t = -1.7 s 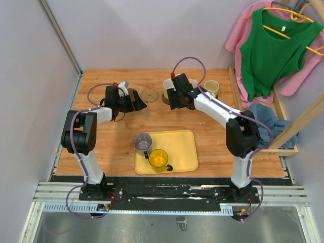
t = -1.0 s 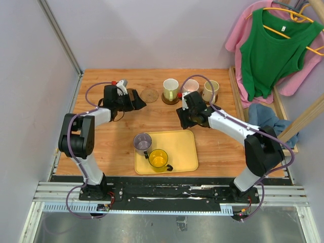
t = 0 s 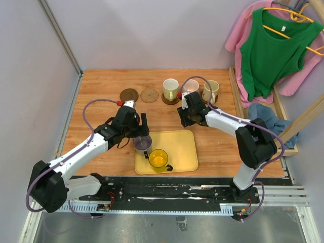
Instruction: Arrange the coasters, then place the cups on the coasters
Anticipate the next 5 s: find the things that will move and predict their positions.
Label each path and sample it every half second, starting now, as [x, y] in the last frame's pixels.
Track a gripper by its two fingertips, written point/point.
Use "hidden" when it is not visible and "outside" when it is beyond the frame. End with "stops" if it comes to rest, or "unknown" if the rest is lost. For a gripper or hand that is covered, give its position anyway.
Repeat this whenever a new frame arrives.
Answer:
purple translucent mug: [143, 144] [143, 144] [143, 144] [143, 144] [144, 143] [145, 142] [146, 136] [143, 122] [141, 104] [146, 91] [148, 86]
robot's left gripper: [132, 131]/[148, 129] [132, 142]/[149, 140] [134, 147]/[151, 146] [136, 152]/[150, 151] [142, 153]/[146, 153] [143, 153]/[146, 153] [142, 142]/[145, 143] [139, 130]/[142, 130] [136, 110]/[139, 111] [145, 93]/[148, 93] [144, 94]/[147, 94]
robot's right gripper: [182, 123]/[188, 121] [183, 123]/[187, 122] [183, 123]/[186, 122] [182, 123]/[185, 122] [182, 123]/[185, 122] [181, 124]/[184, 123] [182, 128]/[185, 126] [182, 129]/[185, 128] [183, 129]/[187, 128] [189, 127]/[196, 125] [197, 122]/[205, 121]

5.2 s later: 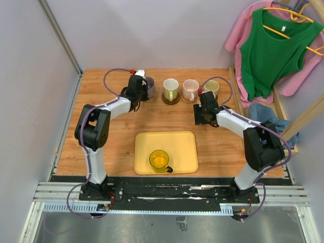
robot's left gripper: [145, 94]/[147, 94] [145, 95]/[147, 95] [145, 96]/[147, 96] [145, 96]/[147, 96] [143, 95]/[149, 95] [140, 94]/[150, 94] [136, 95]/[147, 95] [133, 101]/[137, 101] [139, 96]/[139, 96] [139, 94]/[139, 94] [142, 95]/[142, 95]
robot's right gripper: [197, 122]/[204, 121] [196, 122]/[203, 121] [195, 122]/[202, 121] [195, 122]/[202, 122] [195, 123]/[201, 122] [194, 123]/[201, 122] [195, 122]/[202, 121] [196, 119]/[203, 118] [205, 116]/[205, 116] stops

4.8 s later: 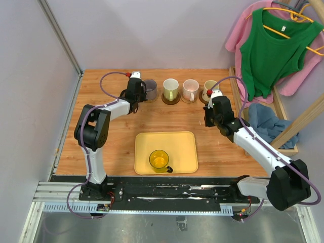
yellow translucent mug: [159, 161] [159, 161] [159, 161] [159, 161] [159, 161] [159, 161] [159, 160] [159, 155] [165, 145] [170, 142] [170, 141]
robot's left gripper: [141, 95]/[141, 95] [143, 95]/[143, 95] [144, 95]/[145, 95] [141, 94]/[142, 94] [127, 98]/[140, 96] [118, 105]/[134, 101] [114, 111]/[130, 105] [112, 112]/[128, 105] [118, 110]/[134, 105] [133, 112]/[149, 113] [147, 123]/[162, 128]
robot's right gripper: [205, 118]/[205, 118] [204, 118]/[205, 118] [203, 119]/[203, 119] [189, 119]/[194, 116] [168, 142]/[171, 131] [164, 157]/[166, 142] [158, 156]/[160, 141] [160, 149]/[160, 147] [171, 137]/[175, 133] [179, 137]/[185, 135] [189, 122]/[204, 119]

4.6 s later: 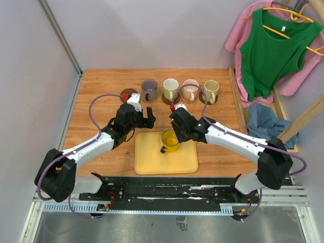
yellow translucent mug: [170, 141] [170, 141] [171, 141] [171, 141] [170, 137] [169, 134] [163, 127] [135, 98] [129, 89] stops
robot's left gripper: [139, 115]/[155, 117] [149, 127]/[163, 133] [155, 140]/[169, 149] [157, 144]/[167, 152] [160, 145]/[167, 150] [163, 146]/[165, 148] [157, 136]/[160, 137] [132, 109]/[135, 109] [127, 98]/[129, 97] stops
robot's right gripper: [180, 137]/[186, 134] [194, 121]/[210, 118] [199, 119]/[215, 117] [199, 119]/[215, 118] [198, 120]/[214, 118] [198, 120]/[214, 119] [200, 122]/[215, 121] [205, 122]/[219, 121] [206, 122]/[220, 122] [203, 122]/[216, 121] [201, 123]/[213, 122]

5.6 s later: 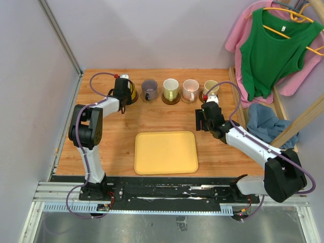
robot's left gripper: [126, 100]/[129, 100] [126, 100]/[128, 100] [122, 102]/[130, 101] [120, 101]/[129, 100] [118, 103]/[127, 102] [117, 103]/[127, 102] [122, 102]/[132, 100] [143, 115]/[150, 115] [154, 118]/[154, 118] [157, 121]/[157, 121] [158, 122]/[158, 122]
robot's right gripper: [199, 124]/[212, 122] [198, 124]/[211, 123] [198, 124]/[211, 123] [198, 124]/[211, 123] [198, 124]/[211, 123] [198, 125]/[210, 124] [201, 122]/[212, 121] [202, 121]/[203, 121] [194, 125]/[194, 125] [186, 126]/[187, 125] [187, 129]/[187, 129]

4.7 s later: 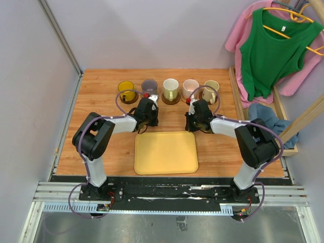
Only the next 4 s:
robot's left gripper: [158, 122]/[158, 122] [159, 123]/[159, 123] [159, 124]/[159, 124] [159, 126]/[159, 126] [157, 129]/[157, 129] [155, 131]/[155, 131] [154, 132]/[154, 132] [148, 112]/[152, 113] [105, 106]/[118, 101]
robot's right gripper: [186, 129]/[186, 128] [188, 129]/[188, 129] [188, 130]/[189, 130] [188, 132]/[188, 132] [189, 132]/[193, 131] [189, 128]/[197, 126] [190, 128]/[199, 126] [194, 121]/[211, 119] [229, 121]/[246, 129]

